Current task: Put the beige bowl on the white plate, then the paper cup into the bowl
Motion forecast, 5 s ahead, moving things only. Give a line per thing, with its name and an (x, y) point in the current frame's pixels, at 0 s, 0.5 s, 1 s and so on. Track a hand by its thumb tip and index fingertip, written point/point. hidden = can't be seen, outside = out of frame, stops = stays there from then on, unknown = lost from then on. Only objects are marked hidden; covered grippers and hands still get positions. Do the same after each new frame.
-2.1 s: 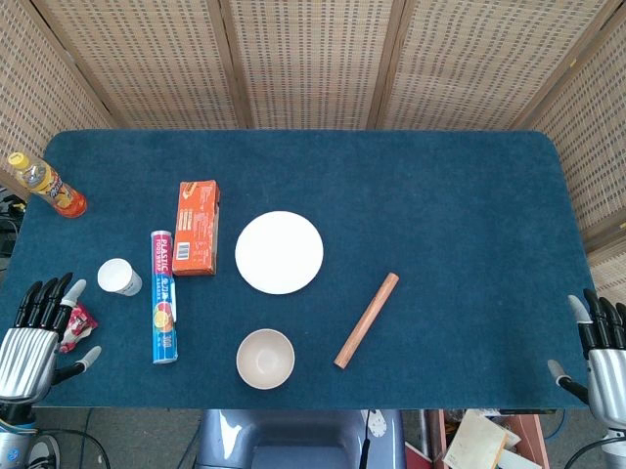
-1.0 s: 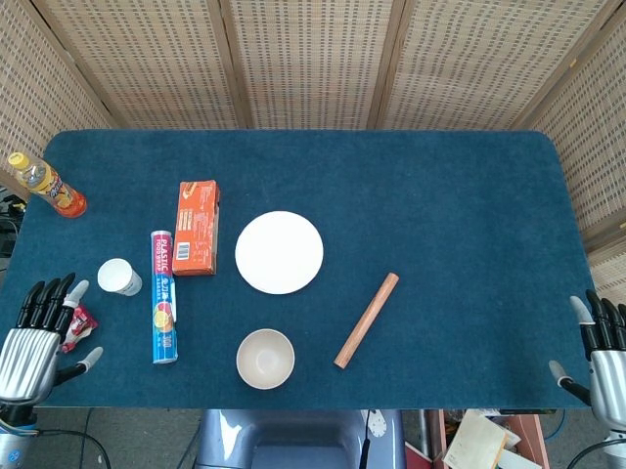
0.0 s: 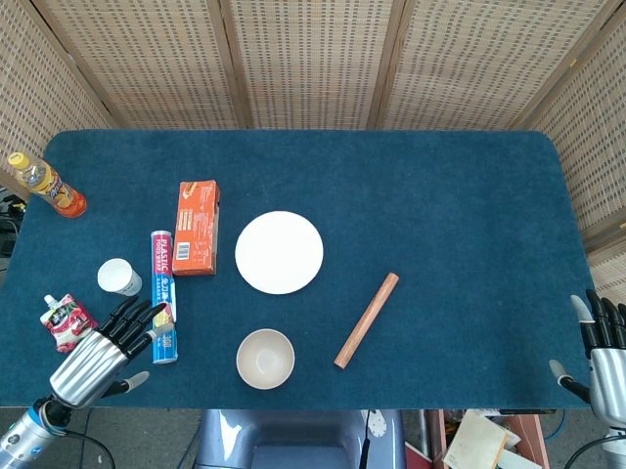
beige bowl: (265, 359) (265, 359) (265, 359) (265, 359) (266, 358) (265, 344) (248, 299) (237, 256) (251, 244) (270, 239) (277, 240)
left robot hand: (148, 374)/(172, 326) (179, 378)/(205, 342) (207, 374)/(229, 348) (230, 373)/(249, 353) (240, 369)/(256, 353) (241, 362)/(255, 347) (228, 323)/(240, 306) (222, 279)/(231, 262) (237, 266)/(247, 249) (253, 263)/(265, 243) (259, 267)/(272, 238)
right robot hand: (552, 362)/(573, 297) (554, 361)/(577, 296) (557, 361)/(582, 296) (561, 360)/(589, 295) (565, 360)/(596, 294) (564, 360)/(595, 294) (566, 360)/(597, 294) (568, 359)/(600, 293) (572, 358)/(605, 293) (576, 357)/(612, 293) (578, 357)/(616, 292)

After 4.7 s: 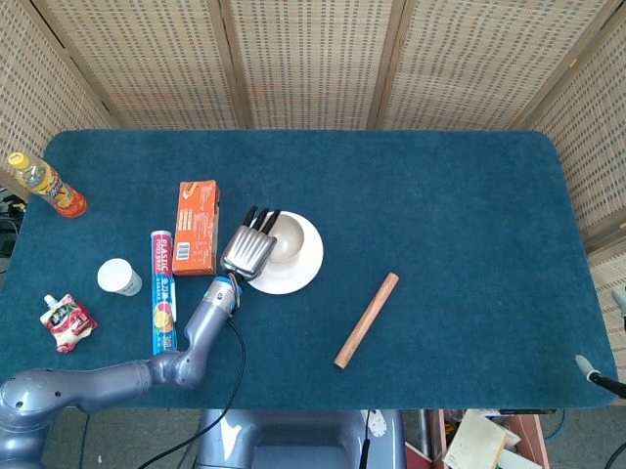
white paper cup: (119, 278) (119, 278) (119, 278) (119, 278) (119, 278) (119, 278) (119, 278) (120, 278) (119, 275) (134, 253) (190, 230)
left robot hand: (261, 262)/(273, 241) (257, 270)/(272, 236) (243, 271)/(258, 226) (178, 283)/(188, 236) (98, 307)/(102, 273) (78, 306)/(82, 282) (94, 300)/(97, 281) (108, 296)/(110, 279) (109, 286)/(111, 273) (123, 263)/(125, 251) (180, 244)/(184, 231)

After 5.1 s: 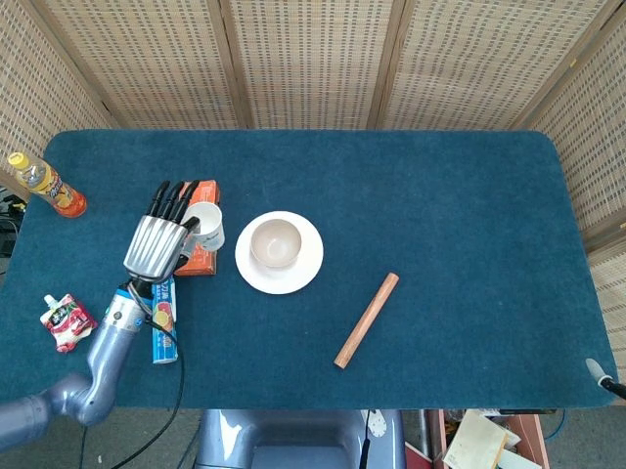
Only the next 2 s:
white paper cup: (203, 226) (265, 227) (277, 231) (276, 237) (276, 239)
left robot hand: (194, 240)/(198, 227) (254, 242)/(261, 226) (267, 245)/(277, 228) (267, 250)/(277, 232) (256, 257)/(269, 224)
right robot hand: (588, 361)/(624, 297) (599, 358)/(624, 295) (608, 356)/(624, 294) stops

